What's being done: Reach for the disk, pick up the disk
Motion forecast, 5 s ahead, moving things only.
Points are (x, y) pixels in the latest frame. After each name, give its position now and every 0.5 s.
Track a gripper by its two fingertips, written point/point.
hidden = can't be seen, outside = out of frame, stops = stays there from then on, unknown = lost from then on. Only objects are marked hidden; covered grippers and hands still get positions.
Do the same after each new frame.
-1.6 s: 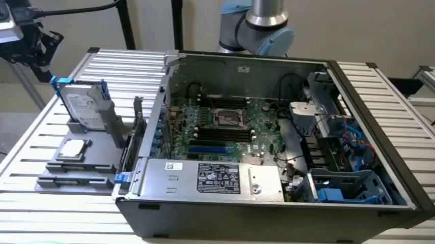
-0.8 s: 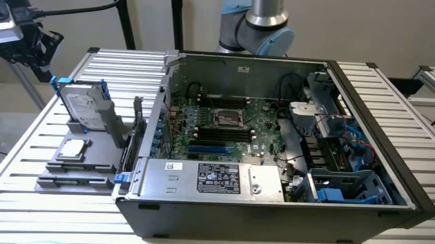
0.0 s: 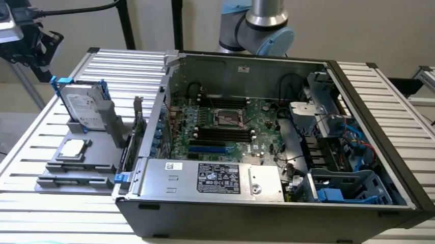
black two-finger gripper: (44, 81)/(48, 80) (47, 76)/(51, 76) (51, 72)/(54, 71) (54, 68)/(58, 67) stops

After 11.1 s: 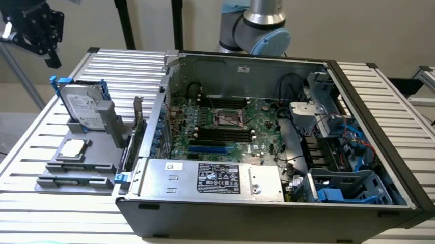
black two-finger gripper: (53, 67)/(56, 65) (53, 67)/(56, 65) (53, 68)/(56, 66) (52, 69)/(58, 65) (50, 74)/(62, 63) (52, 78)/(64, 65) (53, 82)/(66, 67) (55, 85)/(68, 70) (58, 88)/(70, 73) (60, 91)/(72, 76) (62, 93)/(74, 78)

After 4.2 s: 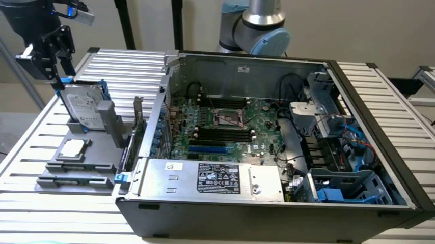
black two-finger gripper: (58, 89)/(71, 75) (61, 92)/(73, 77) (63, 95)/(74, 79) (65, 98)/(75, 82) (65, 98)/(75, 83) (66, 99)/(76, 84) (66, 100)/(76, 84) (67, 100)/(75, 86) (68, 99)/(73, 89) stops

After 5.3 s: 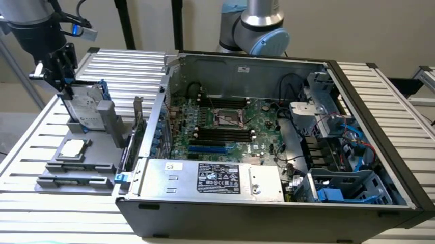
hard disk in blue caddy: (88, 106) (89, 106) (89, 105) (89, 105) (89, 106) (88, 106) (88, 105) (88, 104) (87, 100) (85, 94) (83, 89)
black two-finger gripper: (68, 99)/(73, 90) (68, 99)/(72, 91) (69, 99)/(72, 92) (69, 99)/(72, 93) (68, 99)/(72, 93) (68, 100)/(71, 94) (68, 99)/(71, 93) (67, 99)/(71, 93) (66, 95)/(69, 88) (64, 88)/(67, 82) (62, 82)/(65, 76)

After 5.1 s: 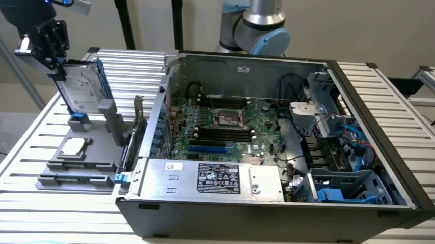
hard disk in blue caddy: (83, 87) (82, 79) (80, 71) (84, 62) (89, 54) (96, 45) (105, 38) (115, 33) (126, 31) (137, 33) (145, 35)
black two-finger gripper: (61, 81)/(65, 75) (59, 72)/(62, 66) (56, 62)/(60, 57) (60, 53)/(63, 47) (65, 43)/(69, 38) (71, 34)/(75, 28) (79, 23)/(82, 18) (87, 16)/(90, 11) (98, 13)/(101, 8) (111, 14)/(113, 9) (119, 15)/(121, 10)

